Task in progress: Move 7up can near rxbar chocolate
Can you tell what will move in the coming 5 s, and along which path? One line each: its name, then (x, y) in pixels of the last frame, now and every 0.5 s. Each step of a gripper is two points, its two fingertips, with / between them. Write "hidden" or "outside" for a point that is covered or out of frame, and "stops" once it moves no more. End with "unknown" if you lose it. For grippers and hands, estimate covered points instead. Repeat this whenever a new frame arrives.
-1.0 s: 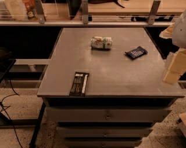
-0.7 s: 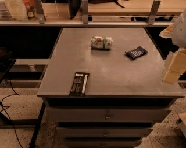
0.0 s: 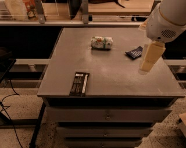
robot gripper: (144, 72)/(142, 66) (126, 63)/(126, 58) (120, 58)/(120, 53) (120, 55)/(120, 49) (120, 51)/(120, 46) (117, 51)/(117, 45) (115, 51)/(115, 44) (113, 51)/(113, 44) (111, 50)/(112, 43) (110, 51)/(111, 43) (109, 51)/(110, 43)

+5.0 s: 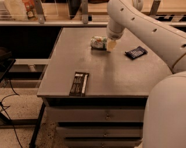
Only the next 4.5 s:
white and green 7up can: (102, 43) (101, 43) (103, 42) (103, 43) (98, 50) (92, 57) (88, 61) (84, 62) (83, 61) (84, 57)
robot gripper: (109, 51)/(110, 43) (109, 49)/(109, 43) (111, 48)/(111, 42) (111, 50)/(111, 44) (107, 58)/(107, 51) (102, 66)/(103, 58) (98, 69)/(99, 61) (94, 70)/(96, 62) (92, 68)/(94, 60) (93, 65)/(94, 57)

